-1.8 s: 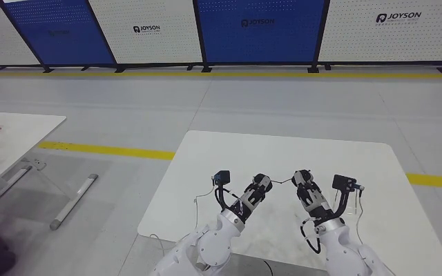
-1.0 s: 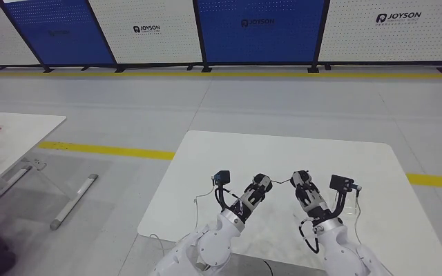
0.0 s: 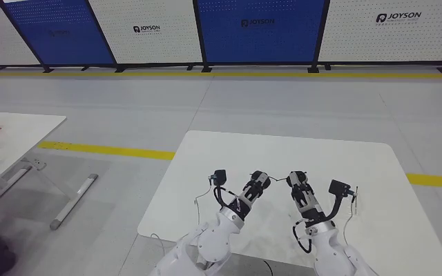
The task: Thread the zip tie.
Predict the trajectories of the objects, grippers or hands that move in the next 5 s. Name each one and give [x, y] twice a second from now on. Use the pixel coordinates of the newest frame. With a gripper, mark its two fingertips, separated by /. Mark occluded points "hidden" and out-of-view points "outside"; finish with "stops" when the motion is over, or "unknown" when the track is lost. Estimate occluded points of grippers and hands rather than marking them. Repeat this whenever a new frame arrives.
robot's left gripper: [267, 172]/[267, 172] [269, 171]/[269, 170] [269, 172]/[269, 172] [269, 172]/[270, 172] [270, 172]/[270, 171] [270, 172]/[270, 172] [273, 173]/[273, 173] [271, 174]/[272, 174] [270, 181]/[278, 174] [274, 179]/[279, 174] [277, 176]/[277, 176]

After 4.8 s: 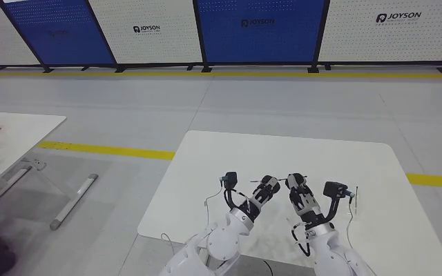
robot's left gripper: [276, 176]/[277, 176] [279, 177]/[279, 177] [277, 177]/[277, 177] [278, 178]/[278, 178] [279, 179]/[279, 179] [274, 181]/[281, 175] [269, 181]/[280, 172] [277, 175]/[278, 175] [271, 169]/[271, 169] stops
robot's right gripper: [289, 175]/[289, 175] [287, 175]/[287, 175] [284, 176]/[289, 176] [287, 175]/[296, 176] [289, 175]/[290, 175] [293, 175]/[293, 175] [295, 174]/[295, 174] [295, 173]/[296, 173] [294, 175]/[313, 178] [290, 180]/[320, 180] [284, 183]/[314, 181]

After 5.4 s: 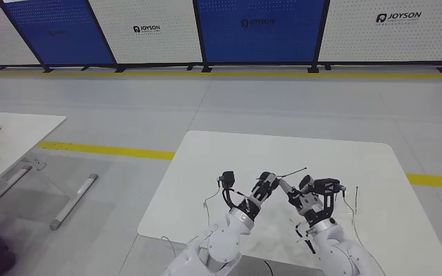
black zip tie: [292, 173] [295, 174] [295, 175] [290, 177] [295, 176] [298, 175] [299, 176] [296, 175] [290, 175] [282, 172] [273, 169]
robot's left gripper: [275, 172]/[275, 172] [277, 173]/[277, 172] [278, 173]/[278, 173] [278, 174]/[278, 174] [280, 173]/[280, 173] [279, 172]/[279, 172] [281, 173]/[281, 173] [281, 173]/[281, 173] [281, 169]/[281, 169] stops
robot's right gripper: [277, 182]/[304, 179] [278, 179]/[293, 177] [280, 178]/[287, 176] [283, 178]/[283, 178] [278, 182]/[279, 182] [280, 181]/[289, 180] [280, 179]/[291, 177] [285, 177]/[285, 177] [280, 180]/[280, 180] stops

